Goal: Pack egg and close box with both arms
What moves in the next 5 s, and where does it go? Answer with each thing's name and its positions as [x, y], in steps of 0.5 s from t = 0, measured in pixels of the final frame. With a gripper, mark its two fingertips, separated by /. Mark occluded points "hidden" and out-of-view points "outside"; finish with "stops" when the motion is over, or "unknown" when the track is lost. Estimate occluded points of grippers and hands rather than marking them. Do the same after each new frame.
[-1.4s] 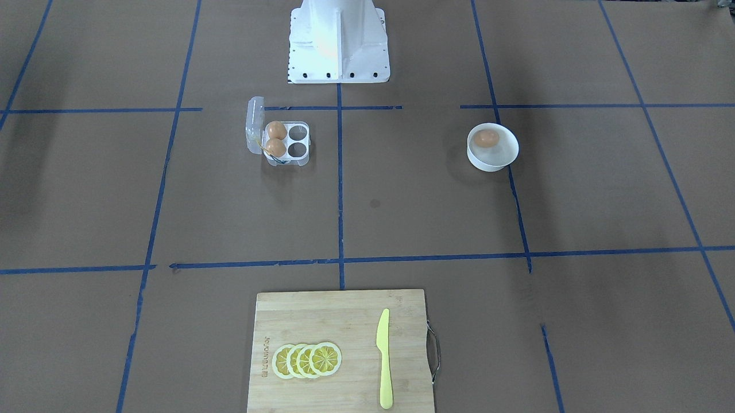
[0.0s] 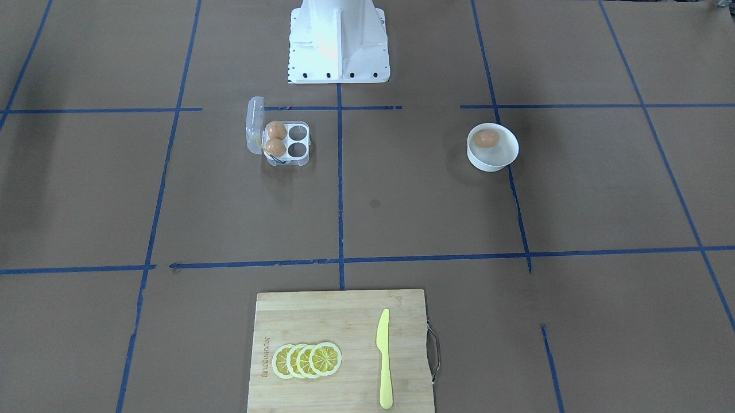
robot's left gripper: outside outside [723, 161]/[679, 129] [627, 157]/[594, 124] [554, 150]/[529, 124] [516, 145]/[498, 124] [504, 148]/[488, 128] [499, 148]/[484, 129] [497, 153]/[482, 134] stops

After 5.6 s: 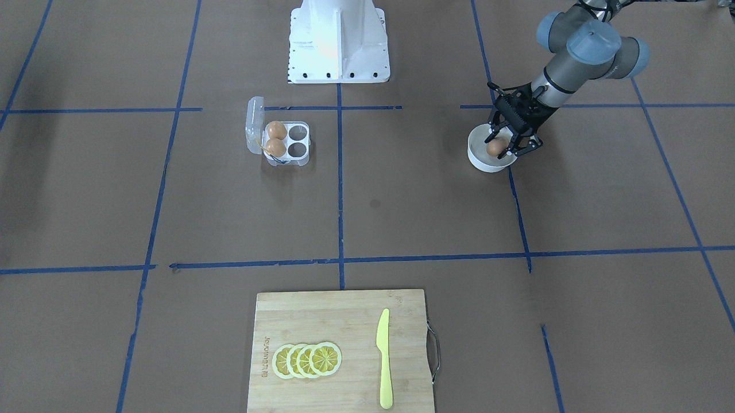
brown egg: [496, 147] [482, 143] [468, 138] [426, 138] [372, 138] [331, 132] [290, 127] [283, 126] [290, 128] [297, 130] [297, 130]
robot's left gripper: [499, 157]/[485, 141] [495, 154]/[484, 140] [470, 150]/[458, 133] [431, 148]/[421, 130] [360, 145]/[354, 129] [296, 135]/[291, 120] [279, 136]/[274, 121] [283, 140]/[276, 119] [286, 143]/[278, 120] [325, 176]/[313, 147] [471, 205]/[436, 171]

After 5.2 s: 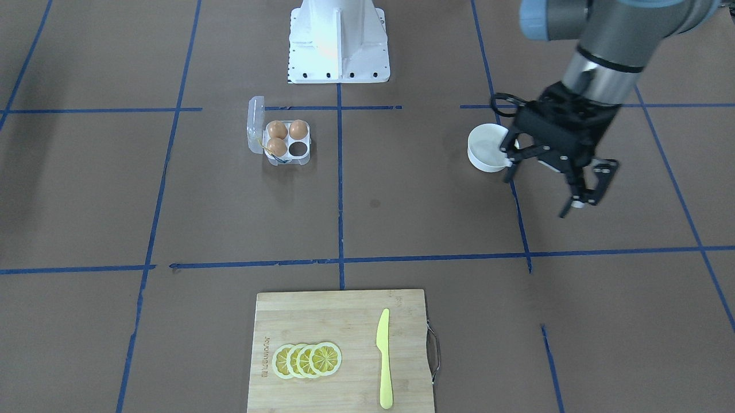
robot's left gripper: [555, 212]/[507, 181] [734, 209]/[670, 190] outside outside outside outside stops
robot's right gripper: outside outside outside outside outside outside [83, 156]/[76, 157] [166, 149]/[166, 149] [236, 142]/[236, 142] [267, 133]/[267, 133] [255, 139]/[255, 139]

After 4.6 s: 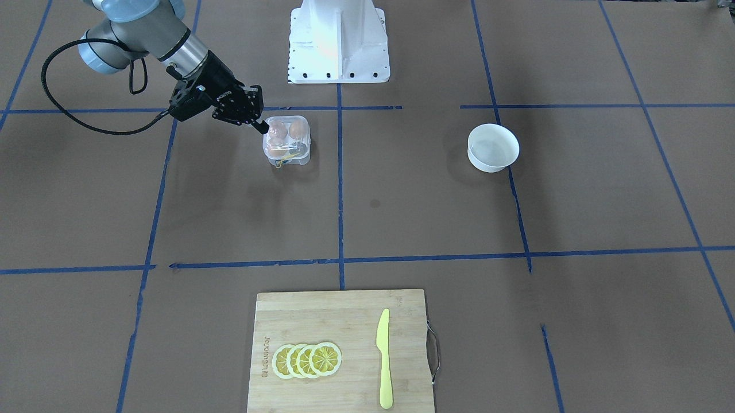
robot's right gripper: [268, 133]/[268, 133] [241, 146]/[241, 146] [161, 168]/[129, 175] [4, 177]/outside outside outside stops

